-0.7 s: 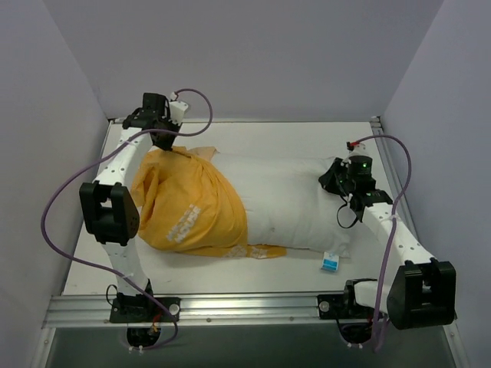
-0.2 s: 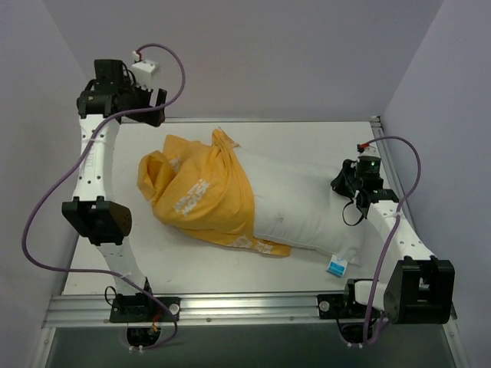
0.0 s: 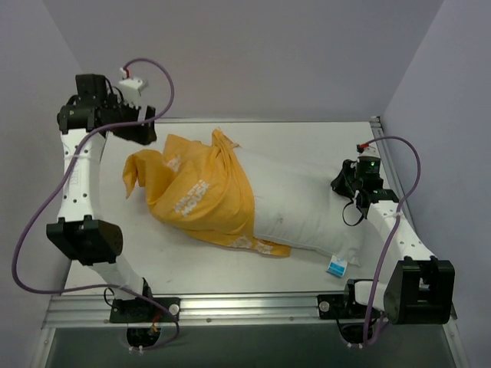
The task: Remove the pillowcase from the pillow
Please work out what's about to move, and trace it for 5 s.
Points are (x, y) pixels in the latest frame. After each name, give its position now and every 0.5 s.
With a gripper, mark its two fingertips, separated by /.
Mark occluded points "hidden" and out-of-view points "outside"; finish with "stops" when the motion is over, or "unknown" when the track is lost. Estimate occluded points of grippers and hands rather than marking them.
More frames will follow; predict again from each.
white pillow: (266, 202) (266, 202) (265, 201) (262, 200) (258, 199) (255, 198) (252, 196) (251, 194) (249, 188) (264, 169) (303, 161)
yellow pillowcase: (202, 192) (201, 192) (198, 190) (189, 188) (180, 187) (177, 186) (176, 185) (174, 183) (175, 179) (185, 171) (161, 183)
robot's left gripper: (134, 129)/(158, 138) (175, 175)/(191, 186) (183, 180)/(183, 180) (147, 180)/(147, 180) (128, 172)/(128, 172) (136, 167)/(136, 167) (134, 166)/(134, 166) (133, 166)/(133, 166) (132, 165)/(132, 165) (134, 166)/(134, 166) (73, 149)/(73, 149)
robot's right gripper: (333, 184)/(334, 184) (333, 184)/(334, 184) (333, 184)/(333, 184) (332, 181)/(333, 182) (332, 180)/(332, 181) (305, 158)/(332, 157) (246, 210)/(262, 184) (231, 220)/(241, 194) (235, 205)/(236, 203) (270, 180)/(271, 180) (328, 176)/(329, 176)

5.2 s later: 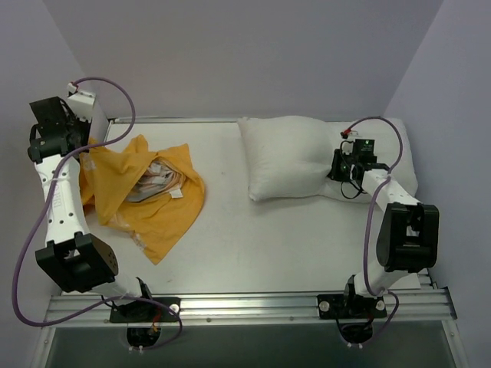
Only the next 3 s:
yellow pillowcase: (143, 192) (150, 186) (159, 193) stops
robot's left gripper: (80, 140)/(80, 140) (110, 107)/(110, 107) (138, 139)/(162, 149) (130, 156)/(154, 166) (139, 157)/(160, 175) (85, 189)/(114, 183) (83, 201)/(114, 195)
robot's right gripper: (328, 175)/(329, 175) (316, 163)/(317, 164) (295, 155)/(317, 161) (311, 151)/(335, 157) (317, 152)/(342, 158) (328, 157)/(354, 164) (338, 153)/(365, 161)

